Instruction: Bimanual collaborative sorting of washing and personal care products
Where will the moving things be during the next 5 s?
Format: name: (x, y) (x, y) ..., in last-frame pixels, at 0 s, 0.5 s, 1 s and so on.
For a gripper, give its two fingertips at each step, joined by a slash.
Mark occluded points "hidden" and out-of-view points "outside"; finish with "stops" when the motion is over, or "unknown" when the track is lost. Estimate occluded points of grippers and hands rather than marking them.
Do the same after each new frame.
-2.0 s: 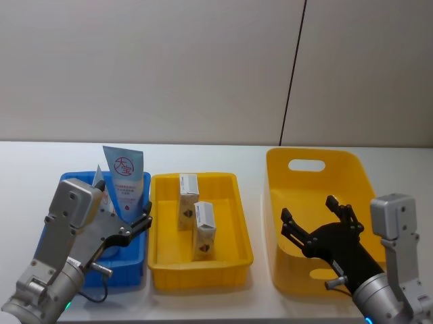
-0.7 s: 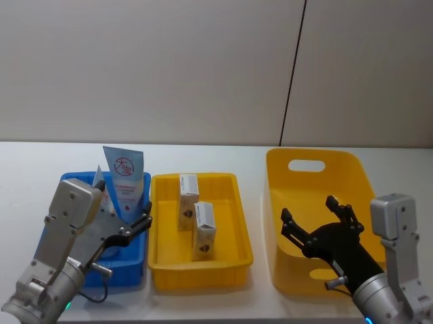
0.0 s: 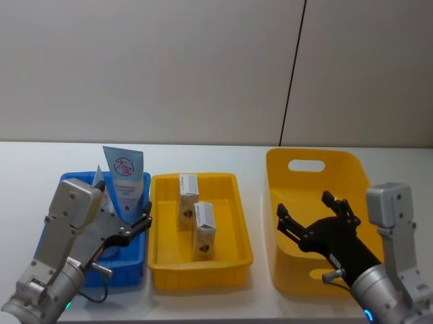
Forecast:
small white carton: (204, 231) (204, 231) (204, 231) (204, 231) (204, 231) (204, 231) (204, 231) (202, 231) (198, 230) (196, 230) (196, 221)
robot's right gripper: (279, 207)/(323, 193) (257, 202)/(300, 189) (233, 206)/(274, 195) (210, 211)/(250, 201) (196, 221)/(235, 210) (185, 227)/(223, 215) (178, 231)/(216, 218) (177, 233)/(214, 220) (185, 230)/(206, 222) (189, 228)/(203, 223) (188, 222)/(202, 217)

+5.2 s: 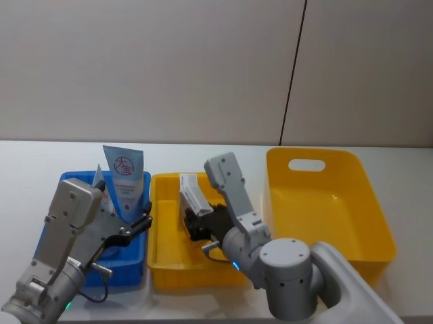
small white carton: (196, 215) (207, 169) (259, 157) (298, 158) (320, 179) (331, 221) (337, 248) (340, 250) stops
robot's left gripper: (105, 184)/(148, 206) (105, 184)/(148, 206) (105, 184)/(148, 206) (105, 184)/(148, 206) (105, 184)/(148, 206) (105, 184)/(148, 206) (102, 184)/(146, 205) (82, 191)/(127, 202) (70, 196)/(115, 201) (79, 199)/(122, 204) (83, 197)/(124, 203)
robot's right gripper: (188, 210)/(202, 204) (199, 165)/(215, 159) (251, 137)/(268, 132) (300, 165)/(317, 160) (318, 183)/(335, 179) (320, 188)/(345, 183) (312, 192)/(355, 183) stops

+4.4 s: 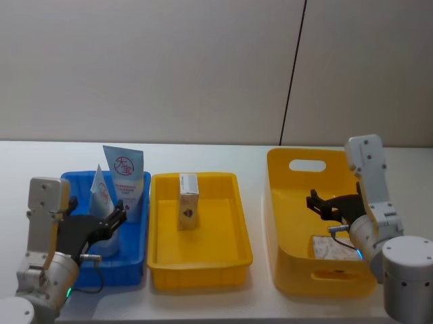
light blue cleanser tube: (104, 214) (104, 214) (104, 214) (103, 214) (103, 213) (102, 213) (102, 213) (102, 213) (104, 210) (109, 194) (114, 165)
robot's left gripper: (77, 198)/(120, 204) (83, 197)/(124, 203) (83, 196)/(123, 203) (92, 196)/(115, 200) (94, 197)/(112, 200) (96, 197)/(111, 199) (97, 197)/(109, 199) (97, 197)/(109, 199) (97, 197)/(110, 199) (105, 178)/(117, 181) (107, 146)/(121, 150)

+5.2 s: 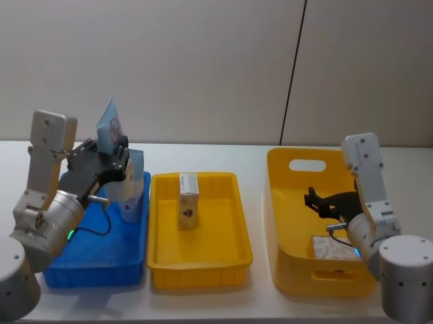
light blue cleanser tube: (115, 153) (132, 136) (151, 135) (161, 134) (165, 135) (164, 138) (162, 142) (160, 144) stops
robot's left gripper: (109, 136)/(123, 140) (130, 119)/(144, 123) (150, 117)/(163, 121) (159, 117)/(172, 122) (162, 118)/(175, 123) (163, 123)/(176, 128) (160, 127)/(173, 131) (158, 128)/(171, 132) stops
robot's right gripper: (311, 190)/(354, 181) (288, 179)/(330, 164) (255, 180)/(293, 158) (220, 191)/(253, 161) (187, 204)/(215, 167) (167, 201)/(193, 162) (156, 196)/(182, 158) (143, 190)/(170, 154) (140, 182)/(161, 154) (143, 174)/(155, 159) (144, 172)/(154, 160)

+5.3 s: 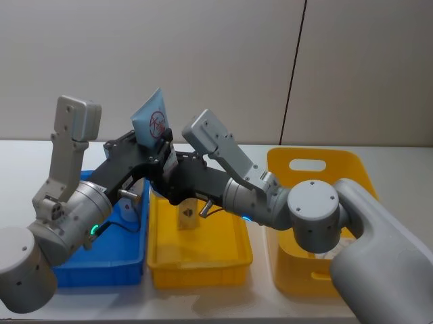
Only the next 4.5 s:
light blue cleanser tube: (157, 144) (156, 144) (169, 138) (209, 123) (253, 116) (274, 129) (294, 143) (310, 152) (308, 155) (304, 187)
robot's left gripper: (155, 128)/(168, 132) (148, 124)/(177, 134) (141, 122)/(183, 137) stops
robot's right gripper: (144, 172)/(154, 160) (145, 172)/(153, 162) (160, 161)/(166, 153) (201, 142)/(208, 135) (252, 133)/(259, 127) (284, 144)/(291, 139) (302, 166)/(308, 161) (313, 174)/(319, 169) (311, 168)/(317, 163) (303, 171)/(321, 156)

